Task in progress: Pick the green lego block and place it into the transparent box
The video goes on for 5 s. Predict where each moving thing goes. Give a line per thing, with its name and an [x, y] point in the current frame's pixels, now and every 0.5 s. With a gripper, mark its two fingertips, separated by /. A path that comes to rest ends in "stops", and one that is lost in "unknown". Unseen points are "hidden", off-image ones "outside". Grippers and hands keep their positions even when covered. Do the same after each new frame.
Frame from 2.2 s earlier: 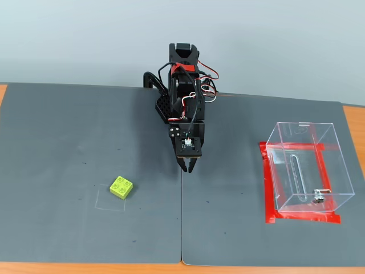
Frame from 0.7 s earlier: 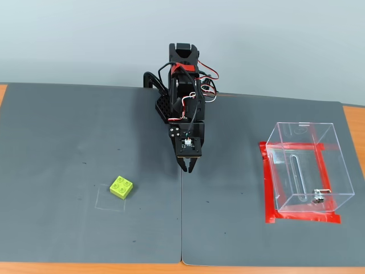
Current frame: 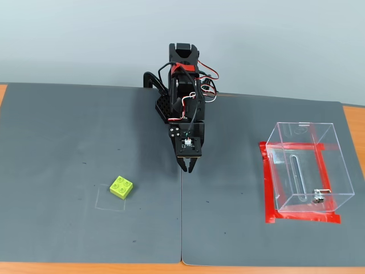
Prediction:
gripper: [186, 172]/[186, 172] [186, 172]/[186, 172] [186, 172]/[186, 172] [186, 172]/[186, 172] [185, 168]/[185, 168] [163, 165]/[163, 165] [138, 159]/[137, 159] [131, 170]/[111, 161] [129, 180]/[110, 172] [128, 184]/[109, 176] [126, 191]/[106, 182]

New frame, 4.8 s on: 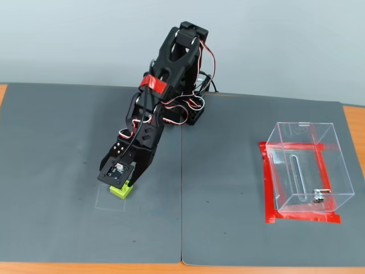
green lego block: [121, 187] [121, 187] [121, 187] [121, 187] [121, 187] hidden [180, 197] [262, 168] [305, 138] [320, 136] [323, 137]
gripper: [126, 189]/[106, 180] [129, 194]/[109, 186] [132, 193]/[113, 186] [131, 194]/[112, 188] [129, 193]/[118, 190] [130, 196]/[120, 193] [183, 200]/[171, 201] [264, 171]/[256, 175] [304, 140]/[301, 147] [320, 135]/[320, 142] [324, 136]/[324, 143]

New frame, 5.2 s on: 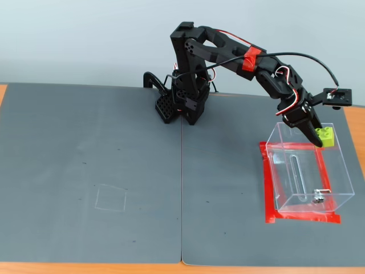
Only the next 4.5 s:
green lego block: [325, 137] [309, 154] [294, 170] [291, 174] stops
gripper: [324, 136]/[324, 143] [314, 138]/[314, 150] [313, 142]/[312, 153] [269, 151]/[269, 151] [211, 160]/[211, 160] [192, 173]/[191, 173] [186, 174]/[186, 174] [182, 172]/[182, 172] stops

